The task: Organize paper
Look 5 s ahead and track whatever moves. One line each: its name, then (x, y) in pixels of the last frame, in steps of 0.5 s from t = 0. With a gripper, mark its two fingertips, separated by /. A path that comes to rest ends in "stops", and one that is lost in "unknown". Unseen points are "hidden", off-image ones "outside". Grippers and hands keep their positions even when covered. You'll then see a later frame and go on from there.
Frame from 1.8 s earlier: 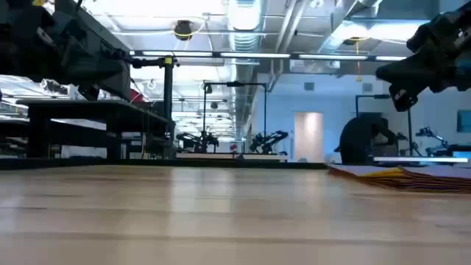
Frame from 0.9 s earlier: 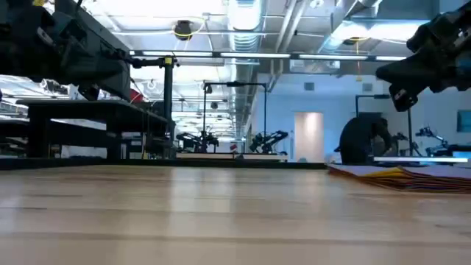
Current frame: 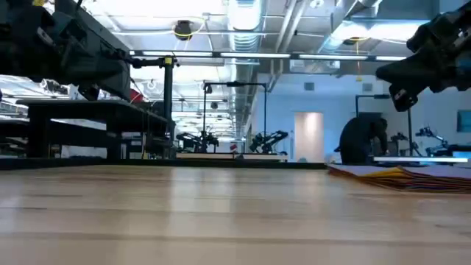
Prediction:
purple paper sheet: (416, 170) (416, 170) (416, 170) (416, 170) (416, 170) (416, 170) (416, 170) (416, 170) (406, 169) (400, 168) (394, 168)
yellow paper sheet: (406, 173) (406, 173) (406, 173) (406, 173) (406, 173) (406, 173) (406, 173) (406, 173) (398, 171) (393, 170) (389, 170)
stack of colored paper: (414, 179) (414, 179) (414, 179) (414, 179) (414, 179) (414, 179) (414, 179) (414, 179) (408, 179) (404, 178) (401, 178)
left gripper: (121, 71)/(120, 68) (121, 71)/(120, 68) (121, 71)/(120, 68) (121, 71)/(120, 68) (125, 63)/(124, 61) (138, 66)/(137, 64) (154, 78)/(154, 77) (170, 91)/(172, 89) (171, 95)/(174, 94) (166, 99)/(169, 97) (165, 100)/(167, 99)
right gripper: (376, 72)/(377, 75) (376, 72)/(377, 75) (376, 72)/(377, 75) (376, 72)/(377, 75) (373, 67)/(374, 70) (367, 86)/(368, 89) (360, 123)/(362, 125) (353, 161)/(357, 162) (317, 155)/(321, 156) (311, 161)/(316, 163) (304, 154)/(308, 155)

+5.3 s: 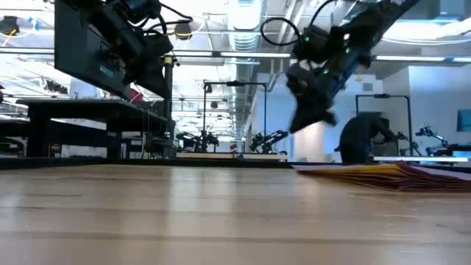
purple paper sheet: (390, 168) (390, 168) (377, 167) (370, 167) (370, 167) (371, 167) (373, 167) (357, 167) (361, 167) (364, 165) (365, 164)
yellow paper sheet: (386, 170) (386, 170) (379, 169) (375, 170) (375, 170) (377, 170) (379, 169) (361, 169) stops
stack of colored paper: (399, 178) (399, 178) (394, 178) (392, 179) (392, 179) (393, 179) (393, 179) (375, 178) stops
left gripper: (169, 99)/(171, 97) (169, 99)/(171, 97) (175, 95)/(177, 94) (225, 110)/(227, 108) (277, 137)/(280, 134) (304, 159)/(308, 156) (288, 171)/(293, 170) (273, 170)/(278, 169) stops
right gripper: (289, 131)/(293, 132) (315, 158)/(319, 160) (297, 149)/(301, 151) (321, 145)/(325, 147) (352, 157)/(356, 158) (364, 164)/(368, 165) (360, 163)/(365, 164) (347, 162)/(354, 163) (343, 164)/(357, 165) (338, 159)/(356, 162) (336, 155)/(355, 160)

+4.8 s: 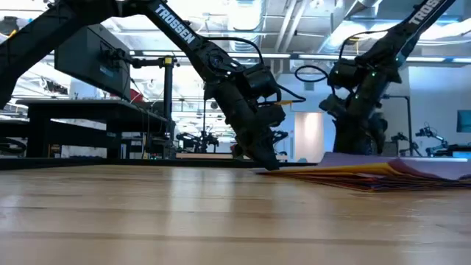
purple paper sheet: (365, 163) (364, 165) (364, 166) (363, 163) (358, 158) (346, 153) (339, 159) (310, 171) (151, 173) (93, 172) (93, 171)
left gripper: (274, 171)/(278, 169) (274, 171)/(278, 169) (274, 171)/(278, 169) (274, 171)/(278, 169) (274, 171)/(278, 169) (270, 170)/(274, 169) (255, 171)/(259, 169) (221, 172)/(225, 171) (205, 128)/(208, 127) (140, 145)/(143, 144) (117, 167)/(121, 167)
right gripper: (335, 153)/(355, 158) (339, 159)/(355, 162) (343, 164)/(355, 166) (341, 155)/(355, 160) (338, 141)/(351, 149) (343, 135)/(351, 143) (345, 148)/(353, 152) (351, 161)/(357, 163) (342, 148)/(355, 151) (339, 143)/(352, 147) (336, 142)/(349, 145)

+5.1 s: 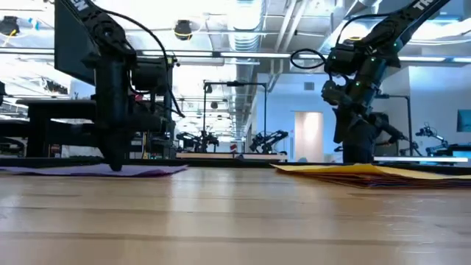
purple paper sheet: (94, 171) (82, 169) stops
yellow paper sheet: (372, 170) (372, 170) (372, 170) (372, 170) (372, 170) (372, 170) (327, 171) (144, 176) (129, 179) (89, 187) (71, 188)
left gripper: (115, 171)/(119, 171) (106, 169)/(110, 169) (112, 162)/(116, 162) (183, 160)/(187, 159) (254, 158)/(258, 156) (306, 162)/(311, 159) (235, 167)/(240, 166) (225, 130)/(228, 128) (162, 178)/(167, 178) (131, 186)/(137, 186) (106, 187)/(114, 187)
right gripper: (336, 141)/(349, 145) (340, 144)/(351, 147) (342, 144)/(352, 148) (354, 152)/(362, 155) (366, 160)/(372, 161) (375, 166)/(380, 166) (375, 166)/(379, 167) (375, 167)/(379, 168) (376, 168)/(380, 169) (374, 162)/(378, 163) (356, 130)/(360, 131)

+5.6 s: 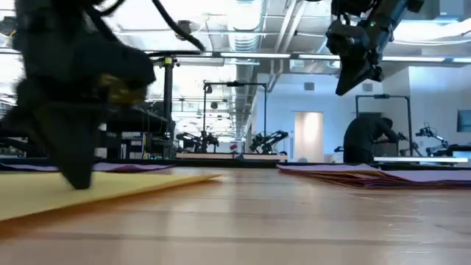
yellow paper sheet: (52, 188) (14, 180) (9, 178) stops
purple paper sheet: (377, 172) (377, 172) (377, 172) (377, 172) (377, 172) (377, 172) (369, 171) (356, 170) (297, 173) (293, 173) (292, 173)
yellow paper sheet: (375, 174) (375, 174) (375, 174) (375, 174) (375, 174) (375, 174) (368, 173) (354, 173) (307, 175) (303, 175) (303, 175)
left gripper: (78, 189)/(88, 188) outside outside (219, 78)/(223, 76) (262, 111)/(266, 108) (307, 146)/(311, 143) (308, 165)/(313, 162) (270, 170)/(275, 168) (254, 125)/(258, 124) (261, 154)/(265, 152) (259, 171)/(263, 170)
right gripper: (336, 93)/(340, 96) (336, 93)/(340, 96) (339, 94)/(343, 96) (369, 133)/(373, 135) (372, 149)/(377, 150) (374, 162)/(378, 163) (375, 169)/(380, 170) (376, 169)/(381, 170) (368, 163)/(374, 164) (350, 159)/(363, 163) (341, 160)/(357, 164)

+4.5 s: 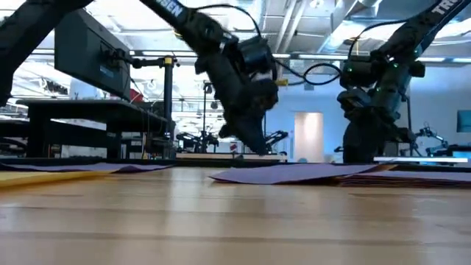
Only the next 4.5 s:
purple paper sheet: (293, 173) (292, 173) (288, 173) (275, 173) (259, 174) stops
yellow paper sheet: (303, 175) (303, 175) (297, 175) (281, 175) (265, 177) stops
left gripper: (262, 156)/(266, 155) (259, 171)/(264, 170) (262, 173)/(266, 171) (261, 173)/(265, 172) (261, 173)/(266, 172) (261, 173)/(266, 171) (261, 172)/(266, 171) (261, 172)/(266, 171) (270, 168)/(274, 166) (278, 169)/(283, 167)
right gripper: (349, 158)/(362, 163) (340, 161)/(357, 164) (330, 157)/(351, 162) (316, 144)/(334, 156) (306, 140)/(318, 152) (326, 150)/(343, 157) (325, 147)/(347, 163) (334, 153)/(357, 163) (333, 151)/(355, 168) (322, 151)/(340, 166)

